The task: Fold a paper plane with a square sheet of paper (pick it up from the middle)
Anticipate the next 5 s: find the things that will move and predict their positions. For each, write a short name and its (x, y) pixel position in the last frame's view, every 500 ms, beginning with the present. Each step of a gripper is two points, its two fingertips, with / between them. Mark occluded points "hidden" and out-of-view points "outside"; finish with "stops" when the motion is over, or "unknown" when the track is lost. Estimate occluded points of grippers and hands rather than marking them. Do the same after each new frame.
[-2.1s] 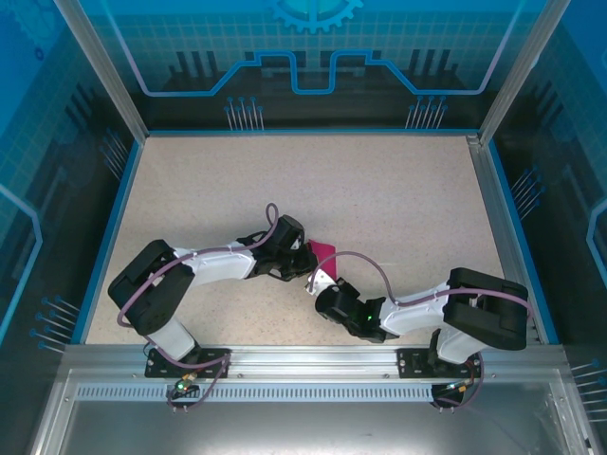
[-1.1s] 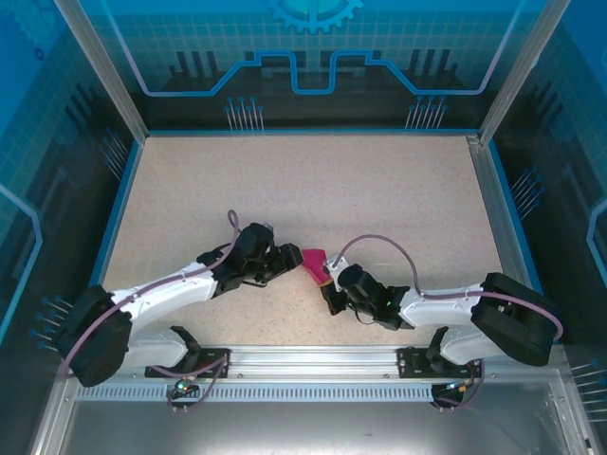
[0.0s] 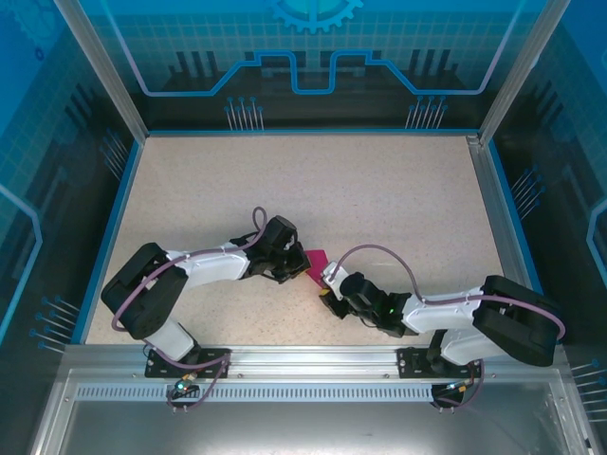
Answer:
robot's left gripper: (308, 268)/(308, 268) (305, 269)/(306, 268) (300, 270)/(305, 267) (288, 266)/(305, 255) (300, 268)/(309, 262) (303, 266)/(304, 266) (301, 268)/(303, 267) (288, 265)/(299, 258) (282, 270)/(293, 264) (298, 273)/(307, 267) (309, 274)/(318, 269)
robot's right gripper: (323, 291)/(329, 285) (316, 290)/(321, 284) (321, 287)/(321, 287) (319, 287)/(319, 287) (318, 286)/(318, 286) (320, 292)/(324, 287) (322, 289)/(322, 289) (319, 289)/(319, 289) stops

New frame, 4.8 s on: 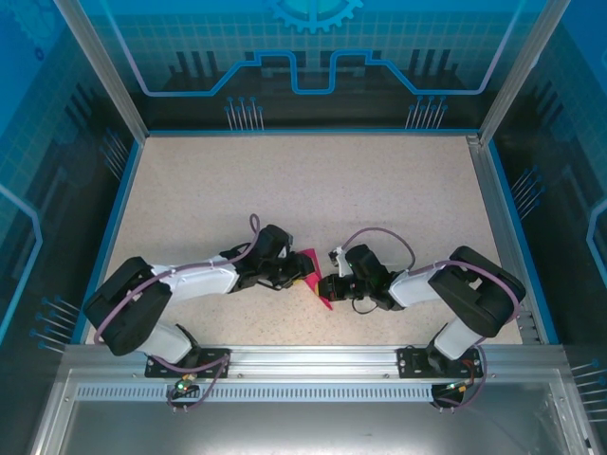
robot's right gripper: (317, 289)/(317, 289) (317, 289)/(317, 289) (319, 289)/(321, 289) (323, 292)/(327, 292) (322, 292)/(325, 292) (320, 288)/(322, 288) (323, 298)/(324, 298) (325, 303)/(329, 303) (321, 294)/(325, 293) (323, 301)/(323, 301) (324, 305)/(327, 304)

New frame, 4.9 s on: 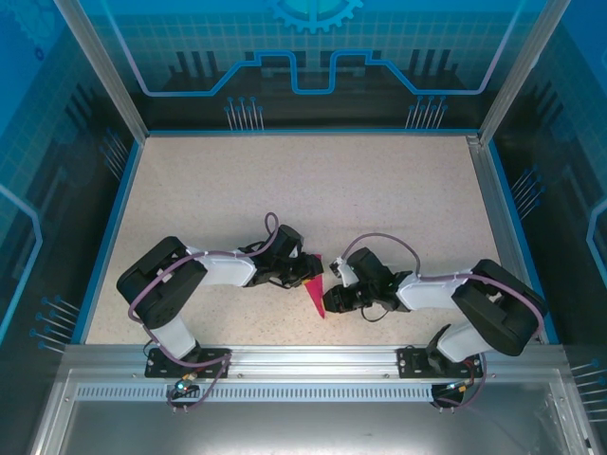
robot's right gripper: (323, 304)/(326, 304) (320, 307)/(324, 306) (321, 306)/(326, 305) (321, 304)/(325, 303) (319, 307)/(322, 307) (317, 303)/(322, 302) (317, 301)/(322, 300) (316, 299)/(318, 299) (315, 306)/(316, 306) (315, 309)/(316, 309) (315, 314)/(317, 314)

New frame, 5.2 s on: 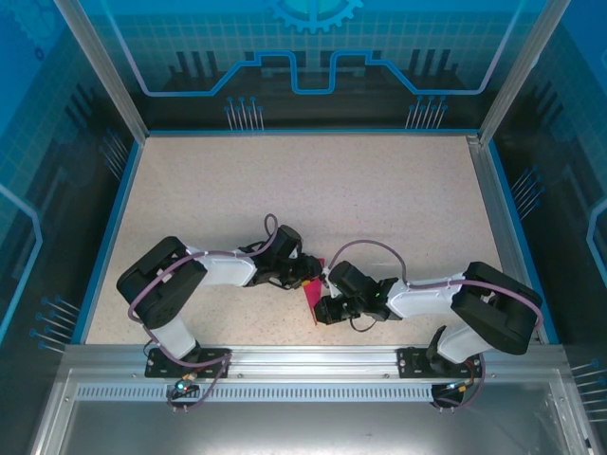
robot's left gripper: (312, 278)/(321, 273) (312, 278)/(320, 273) (312, 277)/(320, 273) (311, 277)/(321, 272) (307, 260)/(319, 257) (308, 265)/(315, 264) (307, 264)/(312, 262) (306, 270)/(310, 268) (307, 271)/(312, 269) (303, 262)/(307, 260) (292, 243)/(297, 240)
robot's right gripper: (315, 315)/(317, 315) (324, 315)/(327, 315) (307, 304)/(309, 303) (314, 308)/(315, 308) stops

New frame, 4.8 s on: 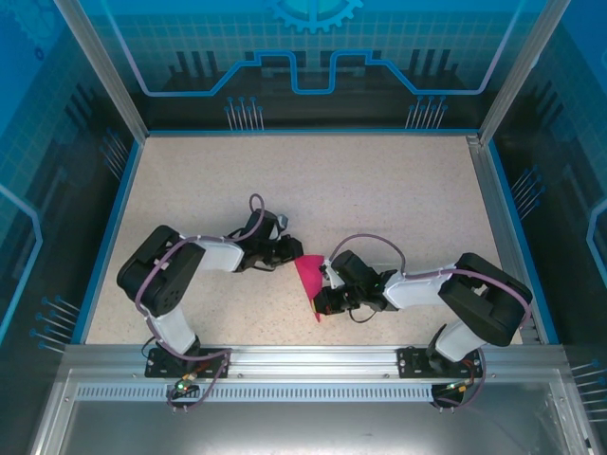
pink folded paper plane: (310, 279) (310, 281) (310, 282) (309, 284) (306, 286) (306, 286) (306, 279) (324, 246) stops
robot's left gripper: (298, 253)/(302, 252) (282, 233)/(296, 227) (292, 270)/(317, 267) (287, 279)/(301, 277) (282, 284)/(290, 283) (283, 284)/(290, 283) (279, 285)/(287, 284) (262, 275)/(273, 272) (253, 272)/(264, 268) (251, 272)/(263, 269) (218, 255)/(244, 246)
robot's right gripper: (315, 308)/(316, 307) (317, 301)/(322, 300) (343, 280)/(356, 281) (331, 287)/(344, 287) (313, 288)/(326, 286) (305, 295)/(317, 292) (308, 296)/(310, 295) (327, 253)/(330, 253) (325, 258)/(333, 257) (320, 257)/(335, 256) (347, 212)/(379, 212)

